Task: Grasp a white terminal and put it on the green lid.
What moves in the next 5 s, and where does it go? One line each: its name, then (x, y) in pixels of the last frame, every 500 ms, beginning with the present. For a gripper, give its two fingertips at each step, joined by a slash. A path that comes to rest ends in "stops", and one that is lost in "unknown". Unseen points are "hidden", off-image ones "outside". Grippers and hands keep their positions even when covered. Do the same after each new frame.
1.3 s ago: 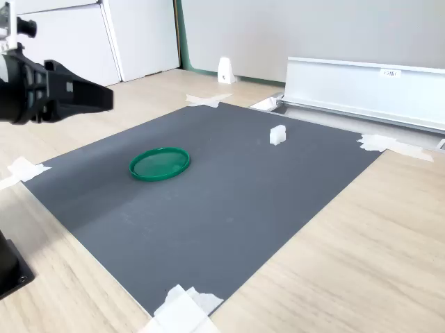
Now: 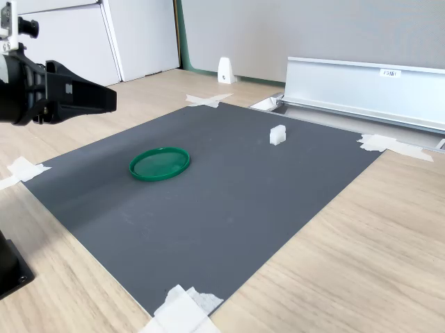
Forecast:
gripper: (105, 99)/(109, 99) (101, 93)/(105, 94) (122, 20)/(126, 20) (150, 60)/(155, 60) (177, 80)/(197, 83) (215, 72)/(253, 78) (240, 97)/(279, 103) (243, 119)/(281, 127) (241, 118)/(278, 127) (240, 104)/(279, 110) (264, 113)/(307, 119)

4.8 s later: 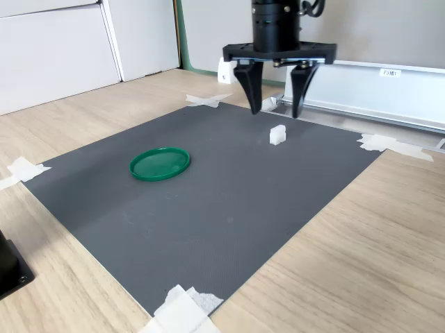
white terminal block: (277, 135) (277, 135) (277, 135) (277, 135) (250, 120) (195, 109) (164, 146) (159, 156) (155, 157) stops
gripper: (258, 107)/(299, 112) (258, 110)/(298, 118) (252, 130)/(290, 138) (264, 134)/(290, 138) (266, 122)/(271, 123) (189, 107)/(195, 108) (158, 161)/(164, 162) (148, 154)/(167, 157) (132, 146)/(170, 154) (151, 78)/(157, 78) outside

